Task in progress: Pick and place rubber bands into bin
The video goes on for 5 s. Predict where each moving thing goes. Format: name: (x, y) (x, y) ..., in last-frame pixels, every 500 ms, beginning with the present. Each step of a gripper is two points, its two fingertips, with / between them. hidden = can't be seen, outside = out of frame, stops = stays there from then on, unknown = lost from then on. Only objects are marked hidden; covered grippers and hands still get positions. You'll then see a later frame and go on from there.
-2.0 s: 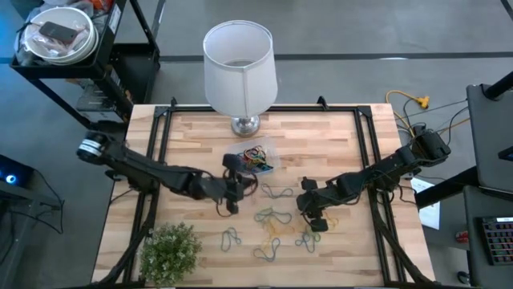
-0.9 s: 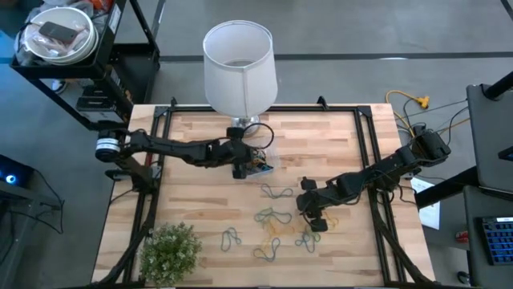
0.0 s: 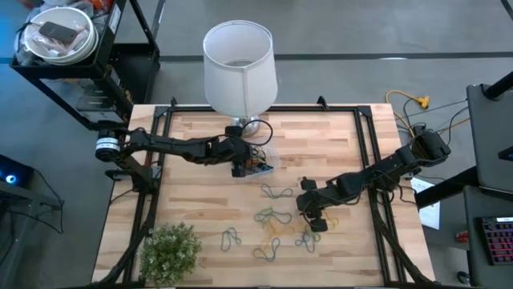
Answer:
robot's left gripper: (250, 146)/(250, 151) (244, 150)/(245, 157) (251, 153)/(251, 160) (253, 152)/(253, 158) (257, 177)/(255, 183) (245, 211)/(242, 218) (239, 215)/(236, 223) stops
robot's right gripper: (300, 214)/(299, 211) (300, 214)/(299, 211) (300, 214)/(299, 211) (300, 214)/(299, 211) (294, 210)/(293, 207) (292, 199)/(292, 196) (287, 194)/(287, 191) (279, 197)/(279, 194) (280, 196)/(280, 193) (285, 199)/(285, 199) (287, 201)/(287, 201)

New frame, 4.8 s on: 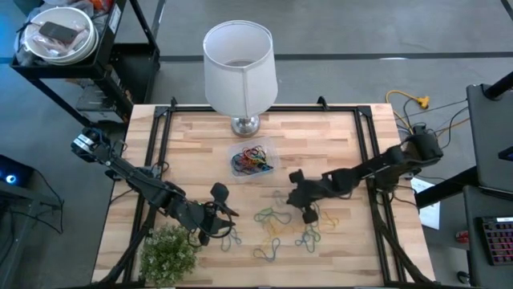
gray rubber band: (282, 198) (281, 188) (279, 177) (261, 153) (257, 154) stops
robot's left gripper: (238, 215)/(236, 222) (239, 215)/(236, 223) (239, 215)/(236, 223) (238, 215)/(236, 222) (238, 215)/(236, 222) (238, 215)/(236, 222) (238, 215)/(235, 222) (240, 222)/(237, 229) (239, 234)/(234, 240) (246, 241)/(241, 247) (246, 240)/(242, 246)
robot's right gripper: (287, 203)/(287, 203) (284, 191)/(284, 191) (276, 171)/(276, 171) (261, 157)/(261, 157) (256, 152)/(256, 152) (256, 155)/(257, 152) (259, 158)/(259, 151) (274, 179)/(273, 172) (288, 199)/(286, 192) (293, 205)/(291, 200) (293, 205)/(292, 200)

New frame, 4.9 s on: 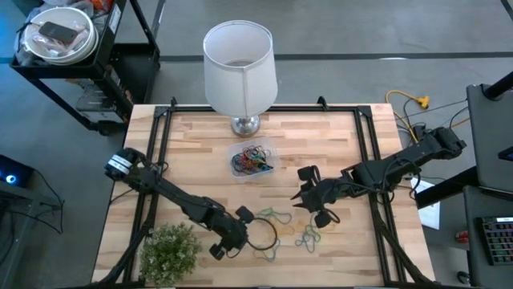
robot's left gripper: (246, 241)/(242, 247) (247, 241)/(243, 247) (245, 239)/(242, 246) (241, 240)/(238, 247) (240, 239)/(237, 246) (239, 239)/(237, 244) (242, 236)/(242, 236) (252, 217)/(252, 217) (254, 202)/(254, 202) (252, 170)/(252, 170) (253, 147)/(253, 147)

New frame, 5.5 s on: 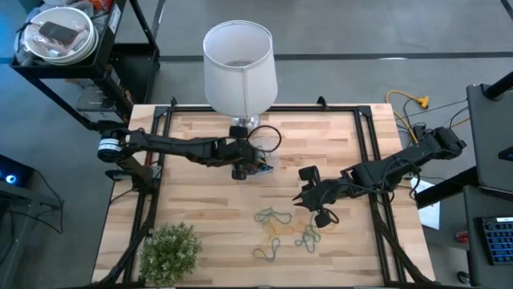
robot's left gripper: (252, 150)/(252, 150) (250, 150)/(250, 153) (250, 149)/(251, 156) (251, 178)/(250, 186) (240, 206)/(238, 214) stops
robot's right gripper: (294, 204)/(293, 201) (294, 204)/(293, 201) (295, 204)/(294, 201) (290, 212)/(289, 210) (274, 216)/(273, 214) (269, 219)/(267, 216) (269, 219)/(267, 216) (270, 219)/(268, 214) (270, 217)/(268, 214) stops

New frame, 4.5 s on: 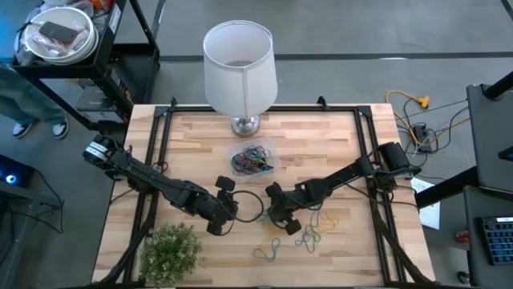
green rubber band: (265, 214) (265, 214) (268, 214) (265, 189) (261, 161) (263, 156) stops
robot's left gripper: (238, 203)/(236, 211) (238, 203)/(236, 211) (238, 203)/(236, 211) (238, 203)/(236, 210) (238, 203)/(236, 210) (238, 202)/(236, 210) (241, 202)/(239, 210) (250, 208)/(248, 215) (259, 208)/(256, 215) (264, 214)/(261, 220) (259, 217)/(256, 224)
robot's right gripper: (271, 216)/(270, 214) (271, 215)/(271, 214) (273, 207)/(273, 207) (269, 186)/(269, 186) (266, 157)/(266, 157) (269, 154)/(269, 152) (268, 158)/(269, 153) (285, 178)/(285, 174) (297, 199)/(296, 195) stops

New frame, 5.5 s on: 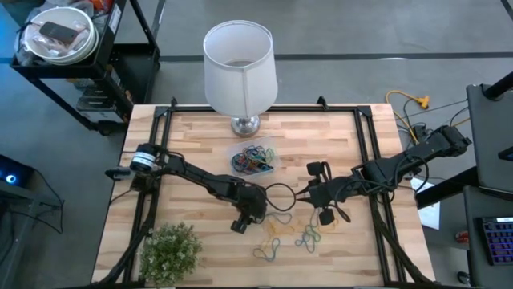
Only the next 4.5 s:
gray rubber band: (277, 218) (277, 218) (277, 218) (273, 214) (267, 204) (262, 196) (257, 183) (258, 165) (258, 158) (257, 157)
robot's left gripper: (259, 216)/(255, 222) (259, 214)/(256, 220) (257, 215)/(257, 215) (255, 207)/(255, 207) (258, 196)/(258, 196) (257, 185)/(257, 185) (253, 170)/(253, 170) (252, 153)/(252, 153) (247, 147)/(247, 147) (249, 151)/(250, 157)

